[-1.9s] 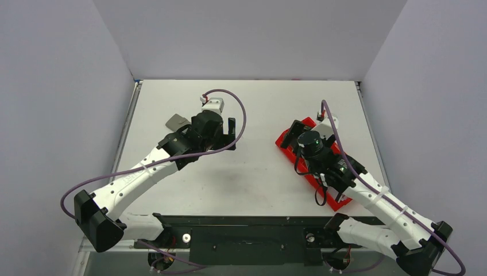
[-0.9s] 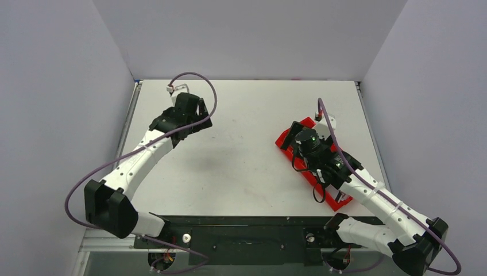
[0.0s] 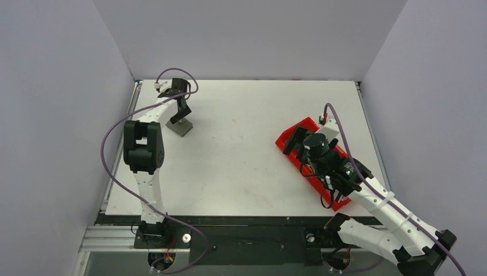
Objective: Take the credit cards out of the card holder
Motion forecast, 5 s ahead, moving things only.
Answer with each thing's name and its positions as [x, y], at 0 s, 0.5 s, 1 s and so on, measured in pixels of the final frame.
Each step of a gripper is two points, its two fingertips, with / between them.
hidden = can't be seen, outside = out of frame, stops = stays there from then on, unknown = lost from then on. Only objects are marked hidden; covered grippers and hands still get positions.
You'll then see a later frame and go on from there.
grey card holder: [180, 126] [182, 128] [186, 132] [206, 149] [235, 175] [238, 176] [240, 177] stops
left gripper: [185, 117]/[173, 123] [185, 122]/[176, 126] [187, 126]/[180, 129] [208, 144]/[201, 146] [237, 169]/[229, 170] [225, 163]/[216, 166] [219, 169]/[210, 173] [224, 176]/[216, 178] [227, 178]/[220, 180] [231, 180]/[224, 182] [231, 179]/[225, 182]
right gripper: [285, 153]/[300, 160] [285, 156]/[299, 162] [283, 158]/[297, 164] [279, 159]/[294, 165] [276, 161]/[290, 167] [260, 168]/[272, 172] [238, 173]/[248, 176] [233, 177]/[242, 179] [233, 179]/[241, 181] [236, 179]/[243, 180] [239, 171]/[245, 174]

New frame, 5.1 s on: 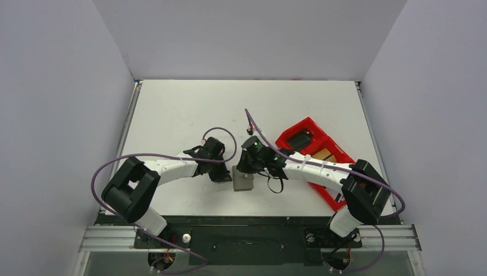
left gripper: [231, 179]/[225, 181] [233, 174]/[227, 177] [236, 173]/[229, 176] [236, 174]/[230, 176] [239, 175]/[232, 176] [231, 167]/[223, 170] [222, 161]/[213, 164] [228, 167]/[221, 169] [234, 174]/[227, 175] [238, 177]/[232, 178] [244, 176]/[237, 177]
right gripper: [239, 170]/[246, 173] [243, 172]/[248, 174] [239, 177]/[245, 179] [239, 178]/[244, 179] [246, 175]/[250, 177] [247, 165]/[250, 169] [239, 165]/[243, 168] [255, 173]/[259, 176] [259, 176]/[264, 178] [258, 175]/[263, 178] [259, 172]/[263, 174]

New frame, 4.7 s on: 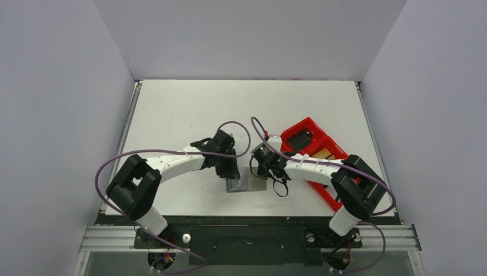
left gripper: [239, 178]/[233, 178] [248, 174]/[241, 175] [257, 173]/[248, 174] [265, 172]/[251, 173] [259, 163]/[244, 166] [243, 165]/[232, 168] [234, 170]/[227, 171] [236, 174]/[229, 175] [238, 178]/[231, 178] stops
right gripper: [257, 175]/[262, 177] [259, 170]/[264, 173] [264, 166]/[268, 170] [269, 167]/[274, 172] [264, 170]/[268, 174] [248, 173]/[254, 177] [245, 176]/[252, 179] [248, 177]/[254, 180] [243, 176]/[250, 179] [244, 177]/[251, 180] [248, 177]/[254, 180]

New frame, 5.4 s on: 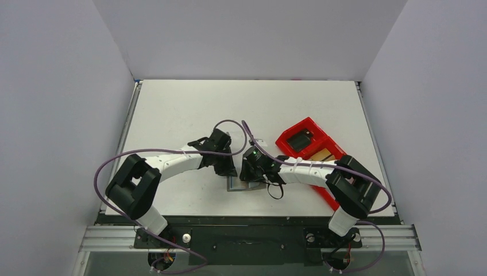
left gripper: [237, 175]/[230, 176] [234, 173]/[227, 174] [233, 174]/[227, 175] [233, 175]/[226, 176] [237, 178]/[230, 179] [239, 178]/[232, 178] [245, 176]/[239, 176] [239, 170]/[231, 171] [231, 167]/[223, 169] [227, 168]/[219, 170] [227, 171]/[221, 173]
right gripper: [240, 179]/[247, 181] [244, 178]/[250, 181] [243, 178]/[249, 181] [243, 178]/[249, 181] [242, 177]/[248, 180] [244, 174]/[250, 177] [249, 172]/[255, 175] [242, 177]/[249, 180] [237, 180]/[245, 182] stops

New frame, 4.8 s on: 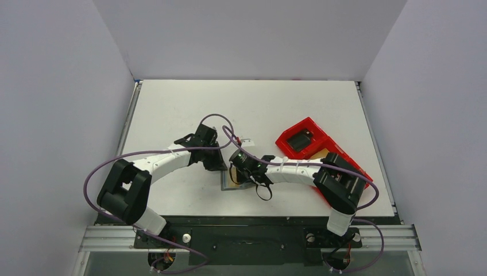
left gripper: [227, 169]/[220, 171] [228, 173]/[222, 175] [231, 175]/[224, 177] [231, 175]/[224, 176] [231, 175]/[224, 176] [231, 174]/[224, 176] [233, 173]/[226, 175] [240, 171]/[232, 173] [244, 170]/[235, 171] [245, 168]/[234, 170] [234, 167]/[223, 169]

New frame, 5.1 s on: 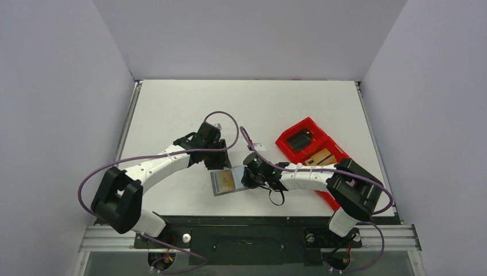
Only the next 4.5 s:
gold credit card: [225, 181] [226, 181] [227, 181] [228, 180] [229, 180] [230, 179] [230, 179] [235, 177] stops
left gripper: [231, 167]/[221, 169] [219, 178]/[212, 179] [221, 178]/[214, 180] [222, 178]/[216, 178] stops
right gripper: [243, 182]/[248, 186] [231, 181]/[238, 184] [229, 181]/[236, 183] [230, 179]/[235, 182] [232, 178]/[236, 181] [234, 177]/[237, 180] [235, 176]/[237, 179] stops

